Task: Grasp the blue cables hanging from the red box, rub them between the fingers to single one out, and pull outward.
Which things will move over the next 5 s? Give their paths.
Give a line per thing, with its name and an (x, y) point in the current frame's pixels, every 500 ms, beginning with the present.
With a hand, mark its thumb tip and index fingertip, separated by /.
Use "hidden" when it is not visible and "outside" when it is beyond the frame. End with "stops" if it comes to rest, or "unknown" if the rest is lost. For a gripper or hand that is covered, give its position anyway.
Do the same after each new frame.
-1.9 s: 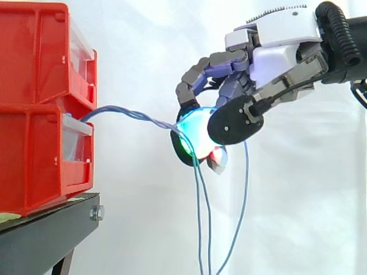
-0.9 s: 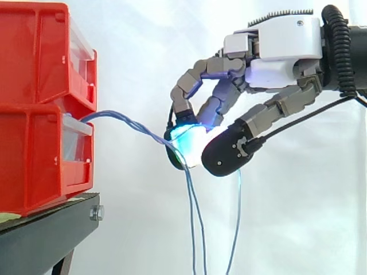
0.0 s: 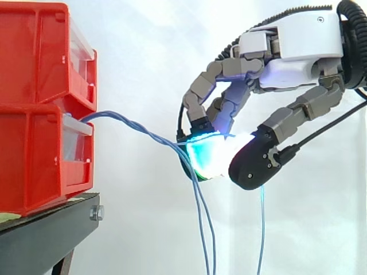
blue cables: (190, 166) (191, 165) (191, 161) (191, 157) (190, 157) (189, 157) (188, 162) (187, 167) (186, 172) stops
five-fingered robot hand: (229, 174)/(202, 174) (227, 178)/(202, 170) (223, 167)/(199, 156) (220, 158)/(197, 143) (216, 155)/(194, 135) (213, 152)/(190, 127) (219, 162)/(196, 143) (226, 172)/(201, 160) (232, 182)/(206, 176) (256, 164)/(234, 174) (280, 146)/(261, 171)

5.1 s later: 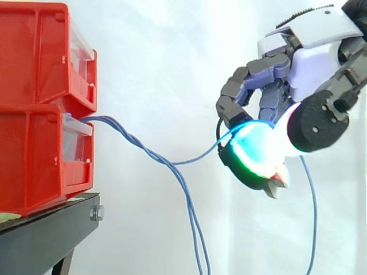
blue cables: (183, 170) (180, 174) (178, 176) (178, 181) (179, 186) (180, 190) (178, 192) (174, 201) stops
five-fingered robot hand: (284, 142)/(266, 171) (265, 173)/(259, 203) (245, 160)/(242, 182) (241, 160)/(240, 183) (241, 166)/(242, 192) (240, 170)/(242, 200) (237, 178)/(242, 213) (241, 207)/(251, 242) (232, 162)/(239, 197) (232, 148)/(238, 178) (237, 157)/(244, 178)

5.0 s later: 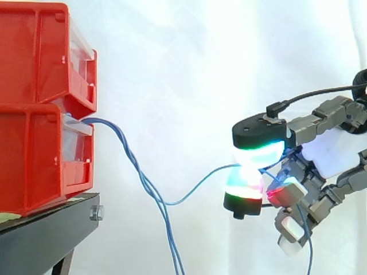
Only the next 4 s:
blue cables: (172, 202) (171, 202) (164, 203) (154, 211) (147, 212) (150, 206) stops
five-fingered robot hand: (237, 157)/(244, 178) (237, 153)/(245, 174) (236, 147)/(242, 170) (232, 163)/(234, 188) (230, 168)/(227, 193) (227, 149)/(220, 174) stops

